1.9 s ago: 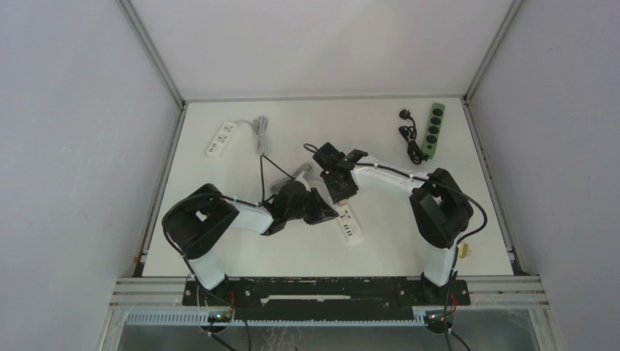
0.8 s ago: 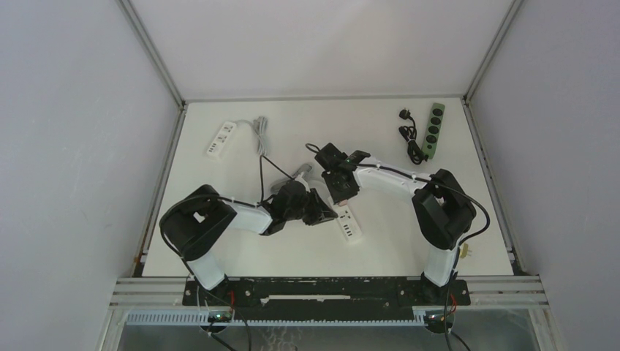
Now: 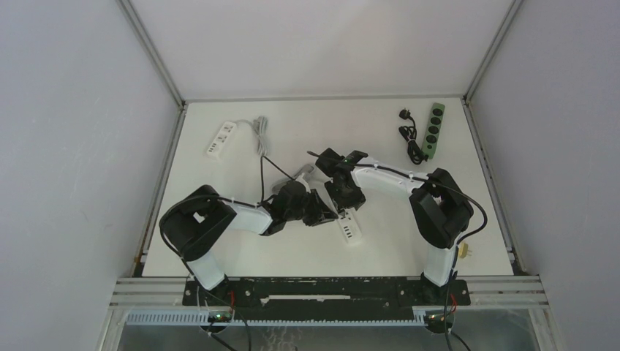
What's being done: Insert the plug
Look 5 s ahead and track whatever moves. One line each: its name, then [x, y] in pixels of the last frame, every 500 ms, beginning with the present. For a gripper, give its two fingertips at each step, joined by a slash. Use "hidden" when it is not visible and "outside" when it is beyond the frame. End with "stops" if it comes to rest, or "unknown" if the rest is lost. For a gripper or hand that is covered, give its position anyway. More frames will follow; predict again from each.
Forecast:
robot's right gripper: [344, 214]/[355, 208] [339, 211]/[353, 204] [338, 203]/[352, 198] [340, 199]/[349, 196] [340, 196]/[346, 194] [339, 198]/[346, 196] [338, 200]/[344, 198] [342, 199]/[348, 197] stops

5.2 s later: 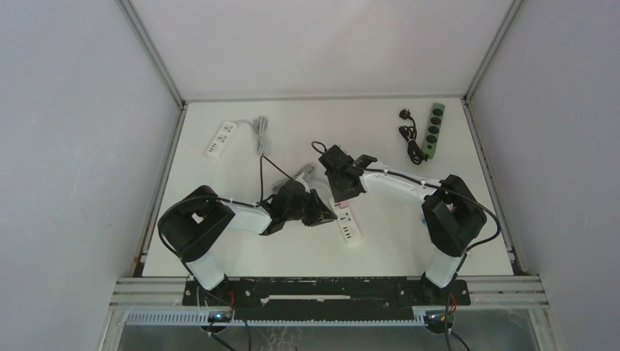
teal plug adapter: [431, 222] [431, 222] [431, 222] [431, 222] [431, 222] [431, 222] [431, 222] [431, 222] [425, 220] [415, 216] [414, 214]
robot's left gripper: [333, 218]/[335, 217] [333, 219]/[335, 218] [327, 221]/[330, 219] [304, 210]/[312, 206] [244, 181]/[268, 174] [200, 176]/[231, 170] [192, 181]/[224, 174] stops
robot's right gripper: [341, 203]/[347, 201] [342, 211]/[352, 207] [340, 208]/[361, 201] [366, 207]/[393, 204] [399, 205]/[427, 213] [420, 199]/[444, 215] [439, 199]/[459, 218] [426, 208]/[445, 224] [413, 208]/[429, 220] [408, 207]/[425, 218] [409, 211]/[422, 220]

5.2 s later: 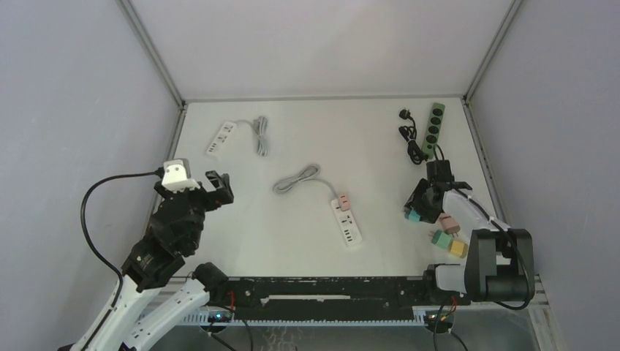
teal plug adapter: [414, 213] [390, 209] [363, 205] [336, 202] [329, 203] [326, 205] [325, 206] [325, 207] [327, 202] [327, 209] [326, 212]
robot's left gripper: [194, 180]/[226, 174] [218, 181]/[248, 178] [253, 182]/[278, 183] [284, 194]/[304, 196] [300, 200]/[317, 203] [312, 203]/[324, 207] [317, 208]/[325, 210] [319, 209]/[323, 211] [322, 199]/[325, 204] [324, 206]/[324, 213] [324, 210]/[324, 217]
robot's right gripper: [407, 210]/[419, 218] [387, 201]/[400, 206] [353, 201]/[366, 198] [331, 208]/[341, 198] [322, 210]/[330, 197] [318, 216]/[325, 202] [317, 218]/[323, 204] [317, 219]/[324, 204] [326, 217]/[335, 194] [331, 225]/[334, 203] [326, 221]/[326, 205]

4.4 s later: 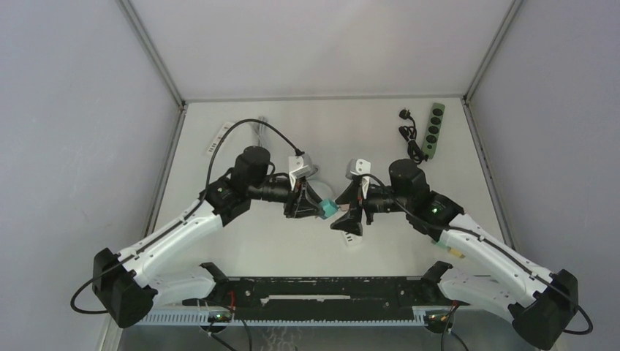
teal plug adapter: [327, 208] [326, 211] [326, 213] [325, 213] [332, 212] [344, 212] [352, 213] stops
robot's left gripper: [323, 205]/[325, 211] [324, 210]/[324, 217] [323, 210]/[323, 218] [323, 211]/[323, 219] [320, 191]/[323, 207] [300, 180]/[316, 191] [306, 192]/[324, 194] [321, 203]/[334, 201] [327, 209]/[336, 206] [330, 214]/[336, 212] [334, 213]/[339, 210]
robot's right gripper: [331, 225]/[335, 202] [326, 221]/[327, 203] [327, 224]/[327, 210] [324, 221]/[324, 214] [332, 221]/[333, 214] [346, 219]/[351, 214] [352, 216]/[359, 213] stops

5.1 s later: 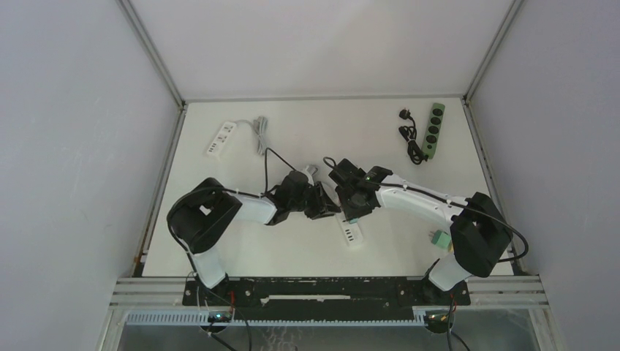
robot's left gripper: [335, 212]/[340, 210] [336, 213]/[340, 210] [336, 213]/[340, 210] [336, 213]/[340, 210] [336, 213]/[340, 210] [336, 213]/[340, 210] [336, 213]/[340, 210] [336, 213]/[340, 210] [336, 212]/[340, 210] [329, 209]/[336, 205] [285, 193]/[303, 187]
robot's right gripper: [349, 218]/[356, 216] [350, 217]/[357, 214] [350, 219]/[358, 216] [351, 219]/[358, 216] [350, 220]/[357, 217] [350, 220]/[357, 217] [352, 219]/[358, 216] [352, 219]/[359, 216] [349, 223]/[359, 219] [345, 227]/[365, 219] [346, 232]/[367, 225]

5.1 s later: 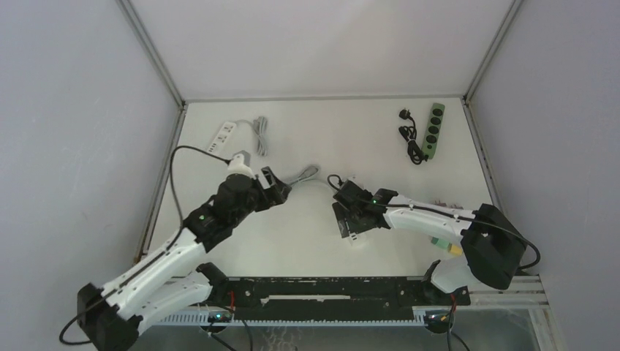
white power strip with grey cord: [350, 223] [352, 213] [355, 195] [359, 176] [359, 161] stops
robot's left gripper: [267, 193]/[289, 187] [205, 176]/[236, 171] [192, 183]/[224, 177] [190, 184]/[222, 177] [189, 184]/[221, 177] [193, 182]/[225, 175] [197, 181]/[226, 173] [193, 166]/[218, 155] [194, 135]/[219, 130] [208, 141]/[230, 138] [218, 148]/[231, 146]
robot's right gripper: [345, 232]/[365, 225] [345, 232]/[363, 226] [348, 226]/[362, 223] [356, 189]/[370, 189] [350, 166]/[368, 166] [356, 168]/[381, 169] [366, 181]/[391, 183] [370, 179]/[393, 180] stops

